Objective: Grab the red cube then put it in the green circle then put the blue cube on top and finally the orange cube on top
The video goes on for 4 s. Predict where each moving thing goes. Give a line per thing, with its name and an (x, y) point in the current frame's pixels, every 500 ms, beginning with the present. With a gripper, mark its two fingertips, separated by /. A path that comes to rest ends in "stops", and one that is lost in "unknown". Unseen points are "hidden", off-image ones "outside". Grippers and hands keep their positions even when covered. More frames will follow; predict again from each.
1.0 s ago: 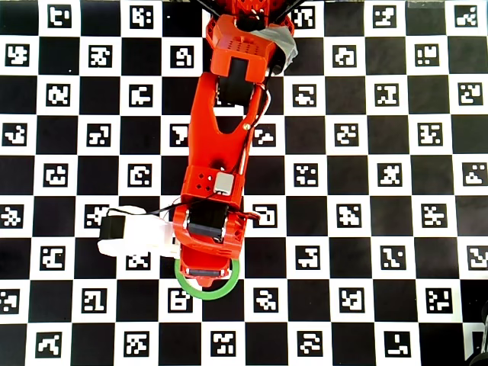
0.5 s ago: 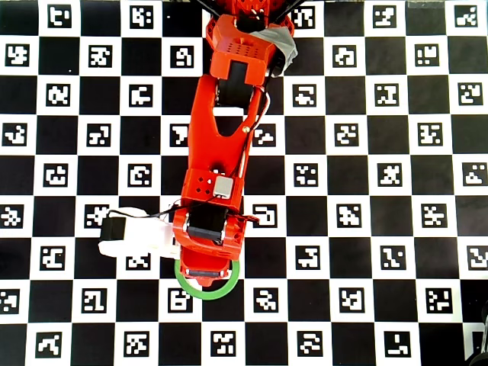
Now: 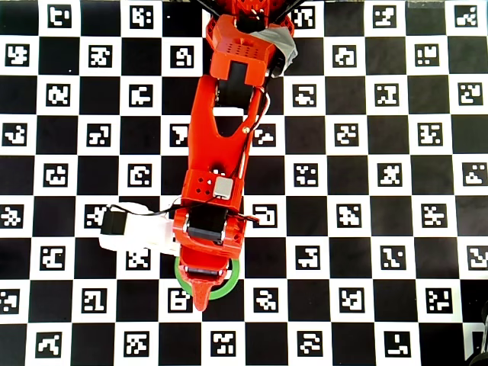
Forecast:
red robot gripper: (201, 310)/(207, 249) (222, 261)/(224, 205) (237, 209)/(236, 167) (235, 160)/(230, 156) (246, 154)/(240, 151) (246, 146)/(240, 144) (245, 142)/(239, 141) (243, 139)/(237, 138) (242, 136)/(236, 136)

